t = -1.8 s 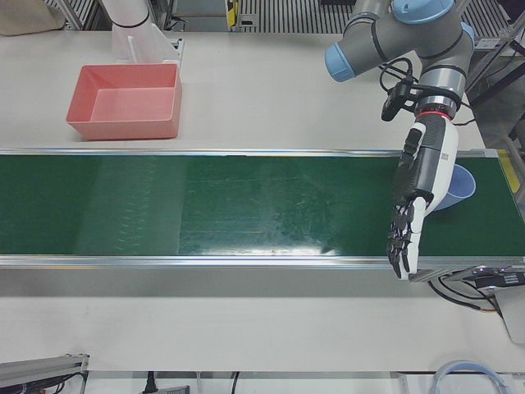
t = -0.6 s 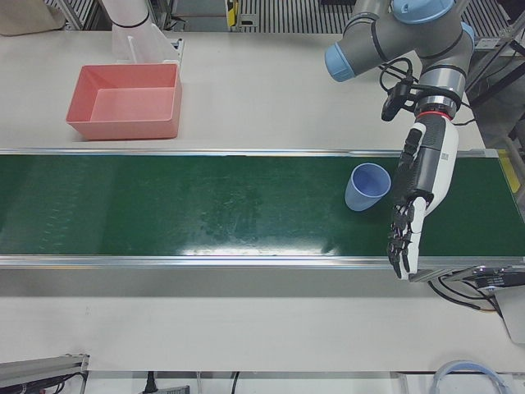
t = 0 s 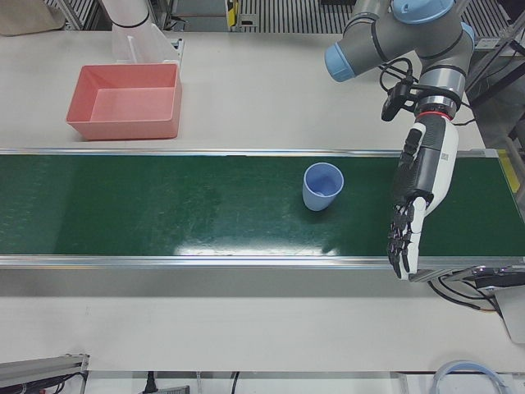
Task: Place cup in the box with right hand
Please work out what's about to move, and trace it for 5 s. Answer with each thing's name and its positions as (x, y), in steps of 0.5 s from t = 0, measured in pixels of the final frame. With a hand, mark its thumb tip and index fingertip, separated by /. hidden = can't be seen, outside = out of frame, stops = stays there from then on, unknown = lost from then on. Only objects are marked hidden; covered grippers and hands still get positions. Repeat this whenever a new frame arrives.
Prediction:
blue plastic cup: (322, 186) (285, 186) (247, 185) (208, 185) (171, 185) (135, 185) (99, 185) (64, 184) (28, 184) hidden hidden

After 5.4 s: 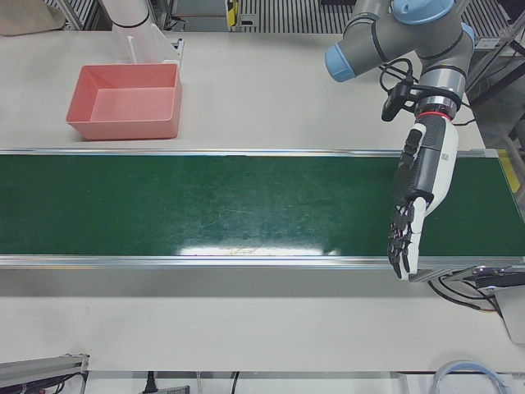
blue plastic cup: hidden hidden hidden hidden hidden (11, 67) (53, 57) (79, 71) (95, 93) (107, 110) (106, 111)
left robot hand: outside outside outside outside outside (24, 48)/(32, 85) (66, 40)/(76, 73) (69, 31)/(75, 70) (55, 21)/(54, 69) (43, 14)/(39, 69) outside

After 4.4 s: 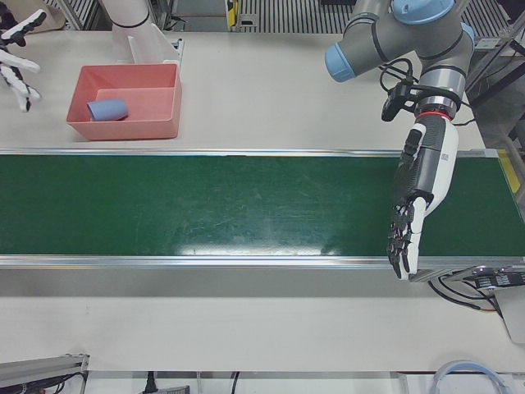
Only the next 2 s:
blue plastic cup: (107, 110) (106, 111) (105, 111) (100, 112) (97, 113)

